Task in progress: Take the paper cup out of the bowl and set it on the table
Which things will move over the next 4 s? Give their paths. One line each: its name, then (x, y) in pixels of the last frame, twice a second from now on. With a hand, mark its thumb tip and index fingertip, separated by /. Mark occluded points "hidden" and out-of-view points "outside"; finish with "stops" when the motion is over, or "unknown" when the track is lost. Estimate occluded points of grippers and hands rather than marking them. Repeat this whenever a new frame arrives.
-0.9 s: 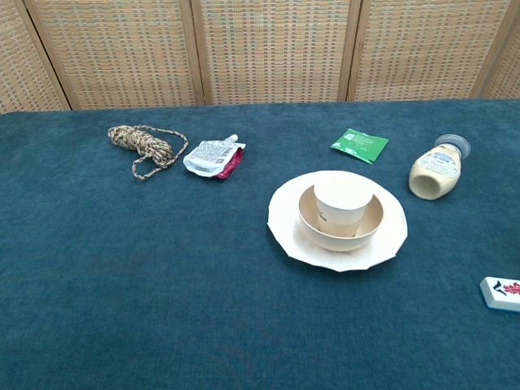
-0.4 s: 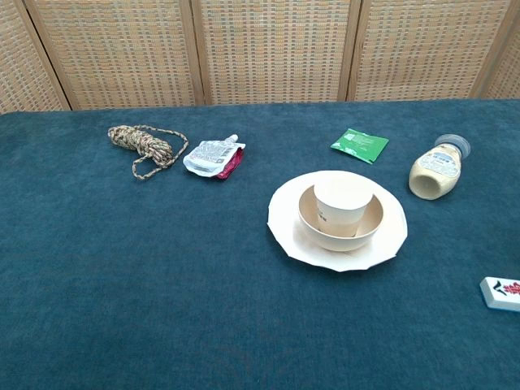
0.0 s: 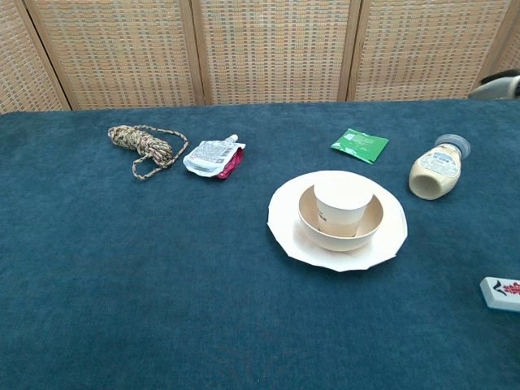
white paper cup: (342, 206) (342, 206) (342, 206) (342, 206) (343, 207) (346, 159) (439, 158) (481, 190) (485, 211)
five-fingered robot hand: (518, 187)/(470, 96) (426, 218)/(379, 132) (389, 214)/(350, 144) (368, 215)/(334, 158) (356, 218)/(331, 173) (356, 170)/(336, 126) (449, 167)/(429, 122) (493, 201)/(472, 157) (504, 214)/(471, 144)

